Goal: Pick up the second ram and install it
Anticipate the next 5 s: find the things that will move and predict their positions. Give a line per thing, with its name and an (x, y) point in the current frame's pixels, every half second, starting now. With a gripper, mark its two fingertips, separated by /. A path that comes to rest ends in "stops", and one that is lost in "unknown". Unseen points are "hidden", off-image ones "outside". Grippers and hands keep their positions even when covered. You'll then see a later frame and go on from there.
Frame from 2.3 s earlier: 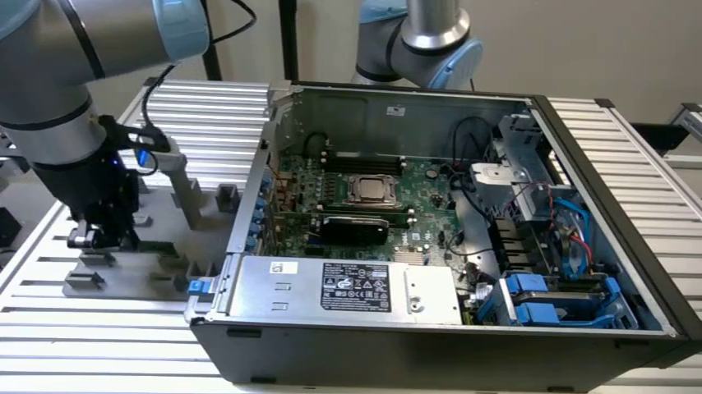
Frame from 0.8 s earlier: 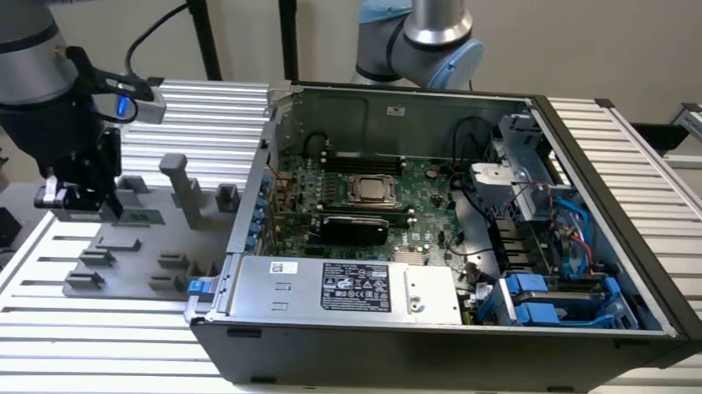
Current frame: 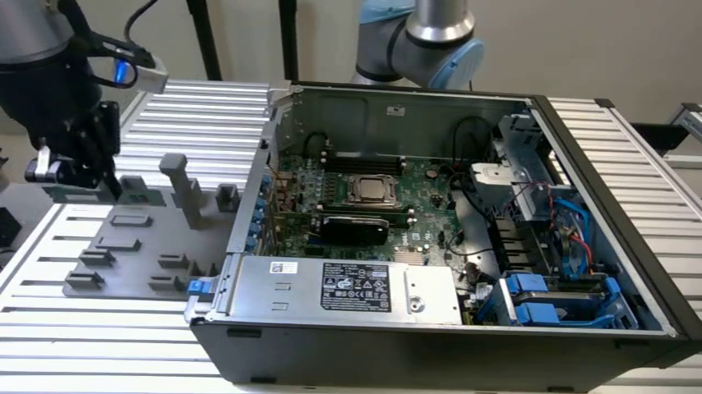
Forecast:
green RAM stick: (104, 196) (110, 182) (119, 169) (128, 158) (146, 149) (163, 141) (184, 137) (206, 135) (228, 134) (251, 132) (272, 132)
gripper: (111, 197)/(111, 197) (115, 183)/(115, 183) (124, 169)/(124, 169) (135, 158)/(135, 158) (150, 148)/(150, 148) (168, 141)/(168, 141) (190, 136)/(190, 136) (212, 134)/(212, 134) (235, 133)/(235, 133) (258, 132)/(258, 132) (279, 131)/(279, 131)

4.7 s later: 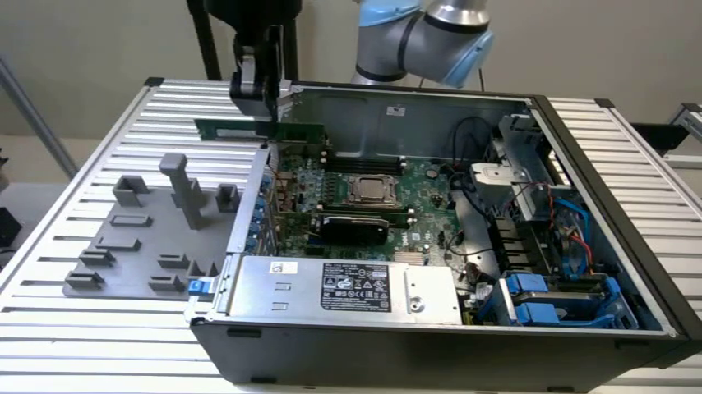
green RAM stick: (260, 131) (280, 132) (300, 133) (320, 134) (339, 135) (349, 135) (355, 133) (362, 132) (367, 135) (372, 139) (376, 143)
gripper: (266, 131)/(266, 131) (288, 131)/(288, 131) (309, 132)/(309, 132) (329, 135)/(329, 135) (346, 136)/(346, 136) (355, 134)/(355, 134) (362, 131)/(362, 131) (368, 132)/(368, 132) (373, 134)/(373, 134) (379, 139)/(379, 139) (382, 144)/(382, 144)

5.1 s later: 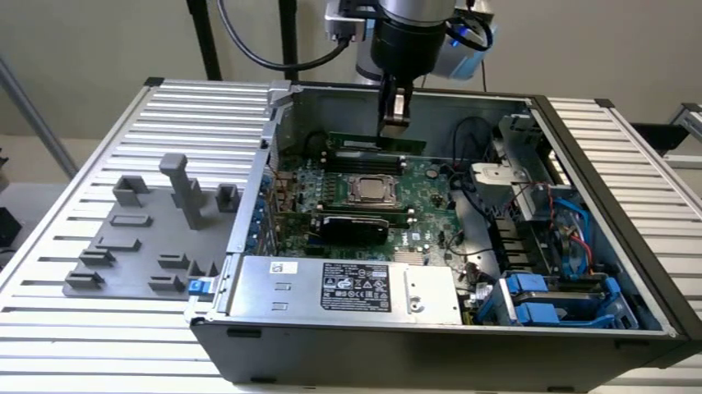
green RAM stick: (376, 143) (377, 146) (377, 147) (377, 147) (377, 149) (376, 152) (374, 157) (373, 161) (371, 166) (370, 171) (370, 176)
gripper: (382, 144)/(382, 144) (383, 148)/(383, 148) (383, 148)/(383, 148) (383, 148)/(383, 148) (383, 148)/(383, 148) (381, 152)/(381, 152) (379, 157)/(379, 157) (377, 162)/(377, 162) (377, 167)/(377, 167) (376, 171)/(376, 171) (375, 176)/(375, 176)

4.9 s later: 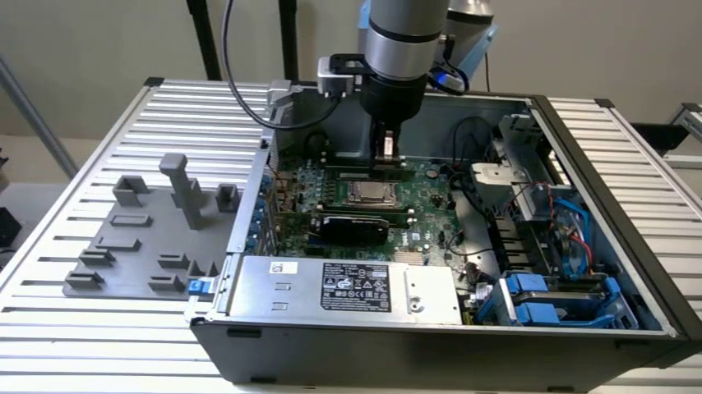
green RAM stick: (370, 175) (369, 179) (368, 184) (368, 189) (367, 194) (366, 199) stops
gripper: (375, 175)/(375, 175) (374, 180)/(374, 180) (374, 185)/(374, 185) (373, 190)/(373, 190) (373, 194)/(373, 194) (372, 199)/(372, 199) stops

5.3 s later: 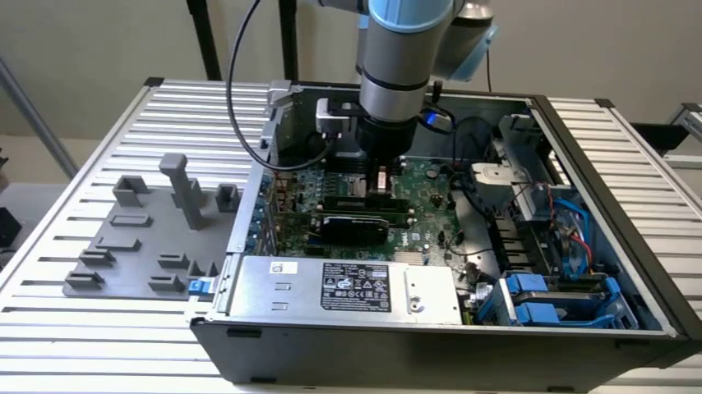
gripper: (371, 204)/(371, 204) (370, 204)/(370, 204) (370, 205)/(370, 205) (370, 205)/(370, 205) (370, 205)/(370, 205) (370, 205)/(370, 205) (370, 205)/(370, 205) (370, 205)/(370, 205) (371, 181)/(372, 222) (371, 180)/(372, 221) (370, 175)/(371, 216)

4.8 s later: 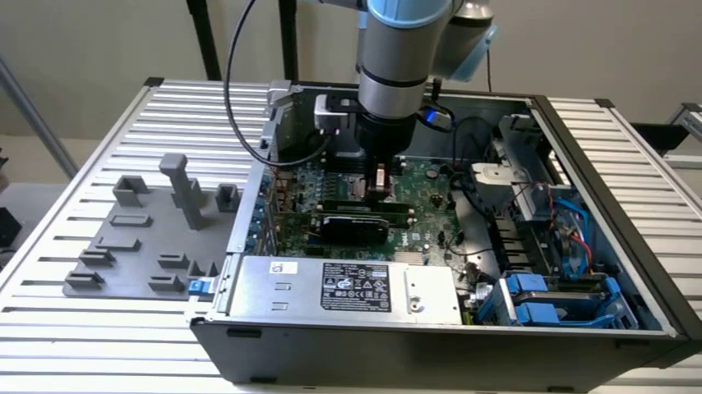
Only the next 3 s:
gripper: (371, 177)/(372, 219) (369, 172)/(371, 213) (369, 196)/(369, 196) stops

